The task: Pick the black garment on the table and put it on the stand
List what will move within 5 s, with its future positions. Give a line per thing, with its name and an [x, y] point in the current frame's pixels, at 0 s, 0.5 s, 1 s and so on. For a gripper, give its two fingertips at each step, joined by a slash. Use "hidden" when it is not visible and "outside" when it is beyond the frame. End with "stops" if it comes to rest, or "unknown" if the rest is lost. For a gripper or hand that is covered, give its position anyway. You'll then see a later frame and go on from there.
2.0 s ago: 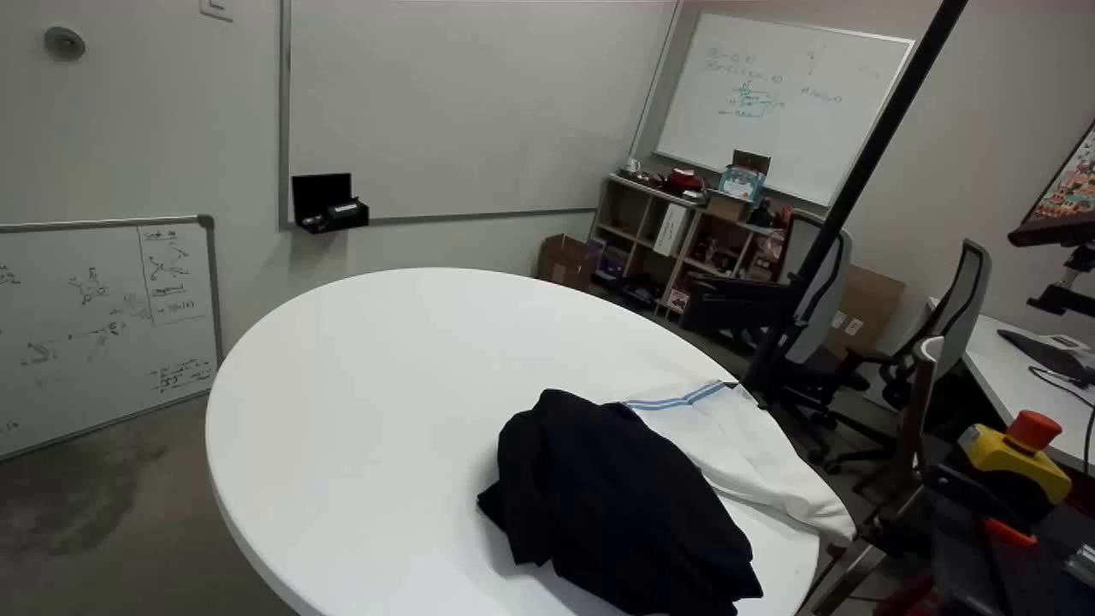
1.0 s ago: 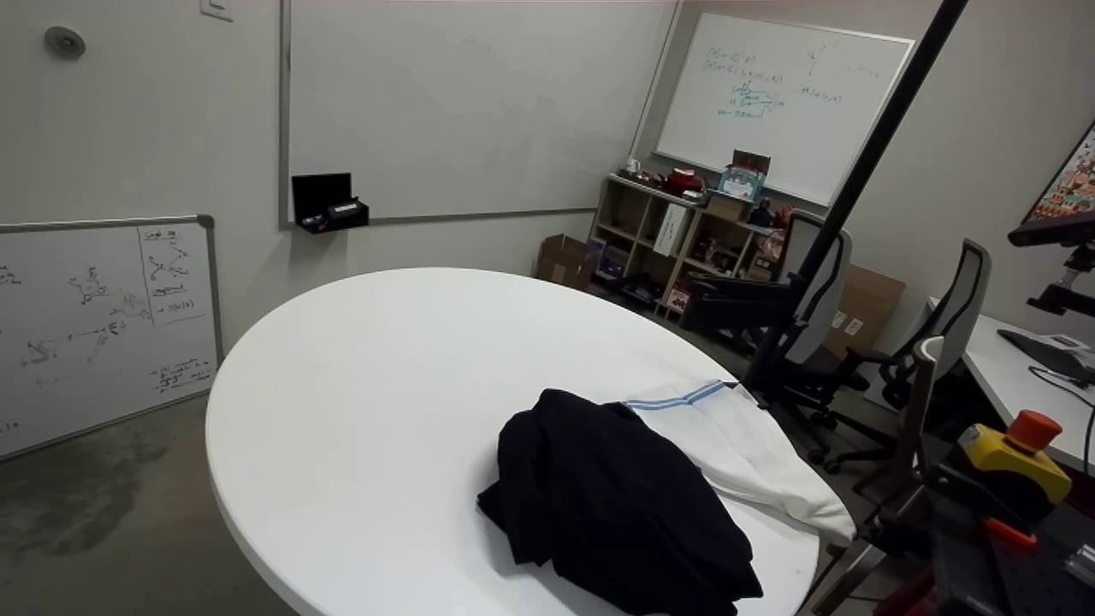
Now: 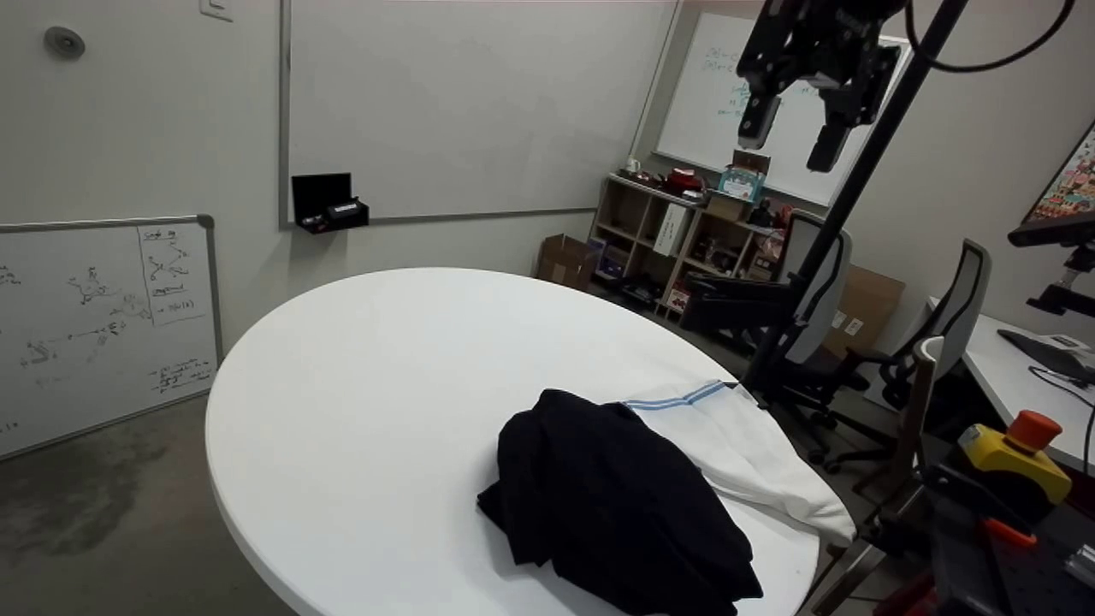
black garment: [619, 503] [619, 503] [619, 503] [619, 503] [619, 503] [619, 503] [619, 503] [619, 503] [617, 503] [616, 486] [633, 447]
gripper: [813, 171]/[750, 151] [727, 242]/[662, 236] [715, 293]/[650, 305] [707, 301]/[643, 316] [671, 357]/[608, 381] [647, 403]/[587, 436] [632, 437]/[575, 476] [615, 461]/[589, 480] [601, 466]/[598, 468] [612, 414]/[610, 415] [650, 333]/[647, 334]

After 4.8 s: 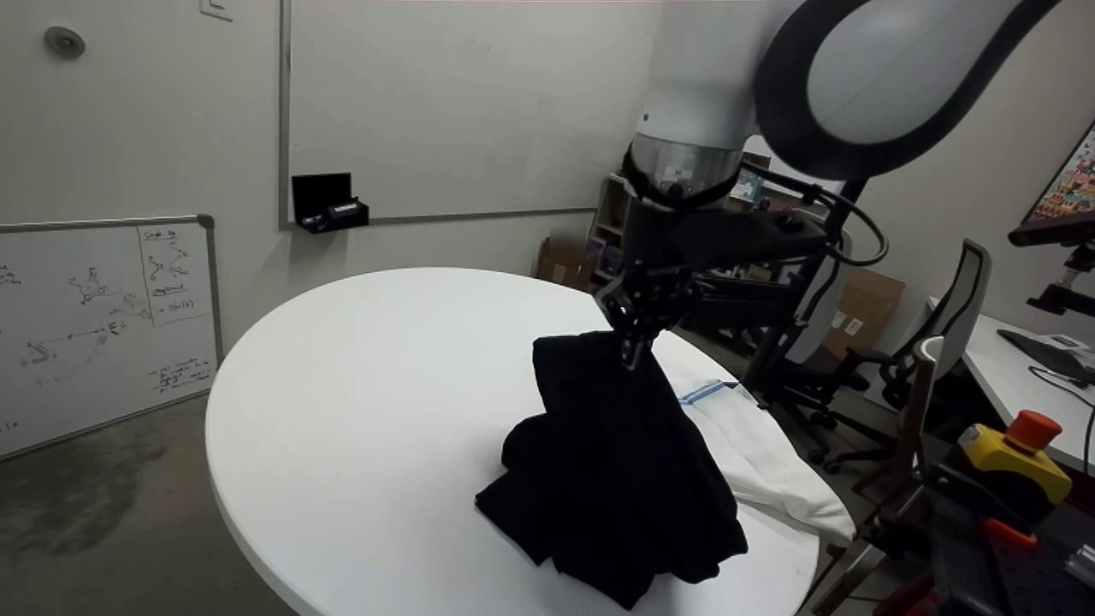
black garment: [616, 469] [659, 415] [701, 360] [748, 343] [797, 351] [829, 344] [812, 314] [779, 298] [754, 289] [739, 288] [733, 300]
gripper: [632, 365]/[629, 365] [683, 287]/[681, 287] [747, 199]/[744, 198] [813, 160]/[810, 159] [868, 176]/[865, 175] [899, 159]/[896, 159] [869, 140]/[866, 140] [810, 149]/[807, 149] [774, 133]/[771, 133] [759, 147]/[757, 147] [743, 161]/[740, 161]

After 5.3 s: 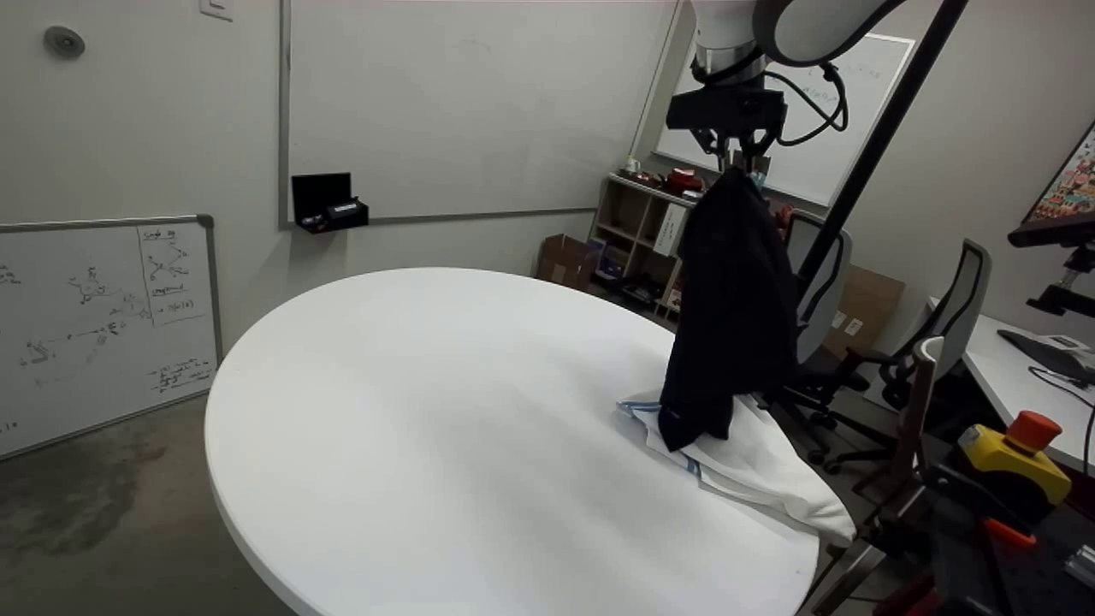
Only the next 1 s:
black garment: [729, 308] [724, 340] [724, 342]
gripper: [744, 171]/[726, 170] [746, 176]/[697, 174] [722, 183]/[662, 181]

